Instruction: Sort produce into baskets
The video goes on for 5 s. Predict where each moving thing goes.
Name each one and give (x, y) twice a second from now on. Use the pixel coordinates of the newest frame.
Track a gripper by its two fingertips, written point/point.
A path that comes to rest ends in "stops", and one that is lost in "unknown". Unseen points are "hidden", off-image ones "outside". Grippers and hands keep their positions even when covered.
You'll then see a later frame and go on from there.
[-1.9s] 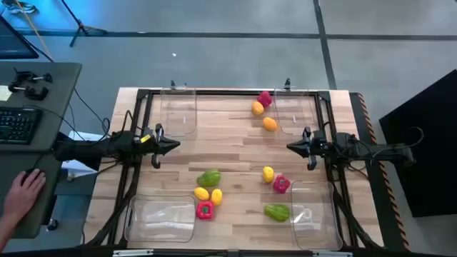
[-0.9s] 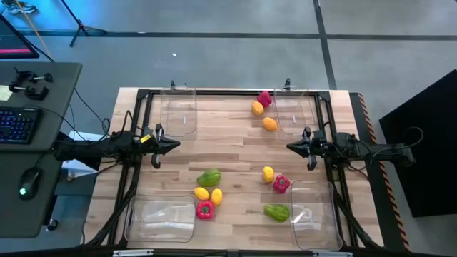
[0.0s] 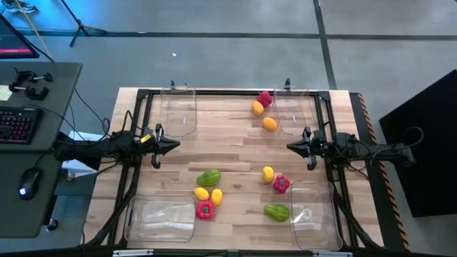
robot's left gripper: (180, 144)/(180, 144) (180, 144)/(180, 144) (180, 144)/(180, 144) (180, 144)/(180, 144) (159, 120)/(159, 120) (205, 138)/(204, 143) (206, 147)/(208, 162) (206, 167)/(206, 182) (207, 159)/(207, 176) (208, 163)/(208, 181) (209, 166)/(210, 183)

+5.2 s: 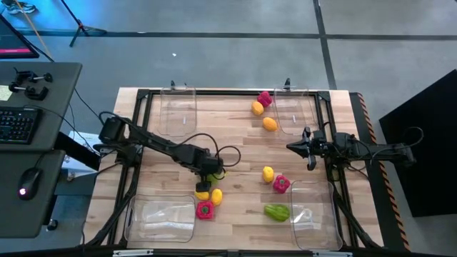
green chayote: (209, 178) (196, 155) (183, 132) (175, 114) (186, 118) stops
robot's left gripper: (209, 166)/(209, 184) (211, 160)/(211, 173) (176, 98)/(185, 108) (171, 103)/(181, 113) (174, 106)/(186, 117) (192, 97)/(204, 106) (195, 112)/(203, 126) (178, 103)/(188, 117) (170, 111)/(179, 125) (164, 110)/(172, 124) (163, 110)/(172, 125)
robot's right gripper: (286, 146)/(286, 146) (286, 146)/(286, 146) (286, 146)/(286, 146) (286, 146)/(286, 146) (286, 146)/(286, 146) (286, 146)/(286, 146) (303, 120)/(303, 120) (281, 117)/(281, 117) (250, 140)/(251, 134) (260, 180)/(263, 163) (268, 217)/(268, 196)

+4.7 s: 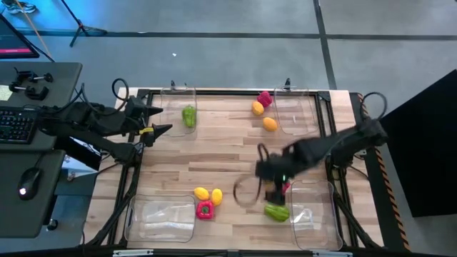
green chayote: (277, 212) hidden hidden hidden hidden hidden (216, 136) (200, 122) (188, 112) (185, 113) (180, 122)
robot's left gripper: (163, 110)/(172, 125) (163, 110)/(172, 125) (163, 110)/(172, 125) (163, 110)/(172, 125) (163, 110)/(172, 125) (163, 111)/(172, 126) (163, 111)/(172, 125) (164, 111)/(174, 124) (170, 109)/(179, 121) (171, 108)/(181, 121) (173, 112)/(181, 125)
robot's right gripper: (266, 200)/(268, 180) (270, 225)/(272, 204) (277, 223)/(279, 203) (276, 222)/(279, 203) (275, 228)/(276, 208) (273, 224)/(274, 209) (244, 161)/(247, 148) (189, 127)/(195, 118) (180, 121)/(186, 115) (179, 119)/(188, 110) (179, 118)/(185, 106)

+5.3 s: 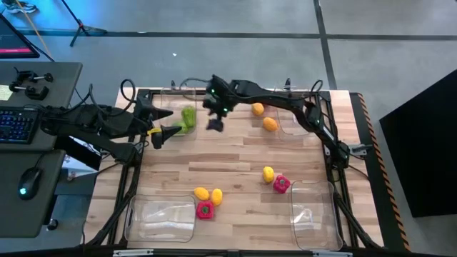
yellow lemon: (201, 193) (201, 193) (201, 193) (202, 194) (202, 194) (202, 194) (202, 194) (191, 188) stops
robot's left gripper: (173, 113)/(181, 127) (184, 124)/(191, 142) (211, 167)/(202, 184) (207, 169)/(206, 186) (208, 175)/(203, 192) (209, 178)/(203, 194) (209, 178)/(203, 194) (217, 161)/(211, 178) (206, 167)/(205, 183) (187, 172)/(196, 187) (187, 176)/(198, 189)
robot's right gripper: (208, 131)/(210, 118) (245, 152)/(249, 138) (267, 164)/(277, 155) (268, 167)/(278, 155) (268, 162)/(278, 150) (266, 161)/(277, 149) (266, 161)/(277, 149) (266, 160)/(277, 148) (267, 160)/(277, 148) (267, 158)/(278, 146) (267, 157)/(278, 144)

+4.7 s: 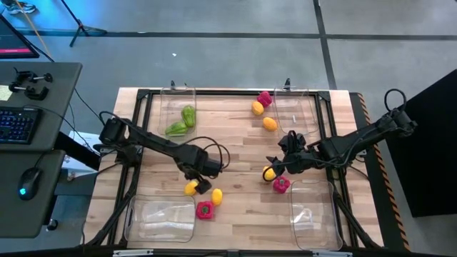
yellow lemon: (191, 188) (191, 188) (190, 188) (193, 166) (164, 213) (171, 218) (178, 222) stops
yellow lemon: (268, 174) (268, 174) (268, 174) (268, 174) (268, 174) (268, 174) (268, 174) (268, 174) hidden (269, 176) (255, 175)
robot's left gripper: (187, 174)/(198, 187) (185, 179)/(197, 191) (187, 182)/(195, 190) (197, 161)/(200, 167) (165, 210)/(168, 217) (166, 218)/(170, 226) (177, 203)/(182, 219) (205, 172)/(209, 186) (197, 128)/(202, 143) (194, 126)/(199, 141) (194, 122)/(199, 139)
robot's right gripper: (267, 157)/(278, 144) (267, 157)/(278, 144) (268, 156)/(279, 143) (268, 156)/(279, 143) (268, 159)/(279, 146) (267, 164)/(275, 150) (265, 166)/(273, 151) (268, 169)/(277, 157) (269, 172)/(282, 162) (262, 177)/(275, 168) (264, 174)/(272, 170)

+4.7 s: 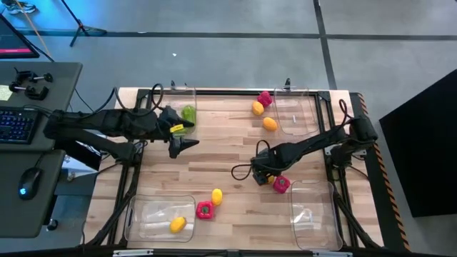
yellow lemon: (178, 224) (178, 224) (178, 224) (178, 224) (178, 224) (176, 226) (172, 230) stops
yellow lemon: (269, 176) (245, 175) (222, 174) (191, 187) (179, 199) (177, 205) (182, 208) stops
robot's left gripper: (194, 125)/(199, 141) (196, 116)/(201, 131) (194, 91)/(199, 100) (198, 94)/(202, 105) (200, 97)/(203, 109) (199, 98)/(203, 109) (199, 97)/(203, 108) (199, 97)/(203, 108) (204, 99)/(209, 110) (208, 106)/(212, 118) (212, 133)/(211, 151)
robot's right gripper: (263, 178)/(276, 170) (262, 173)/(266, 169) (224, 163)/(227, 157) (190, 190)/(191, 184) (171, 206)/(173, 199) (176, 214)/(177, 201) (206, 193)/(205, 175) (242, 183)/(244, 168) (244, 173)/(250, 164) (265, 165)/(277, 154) (273, 173)/(282, 159)

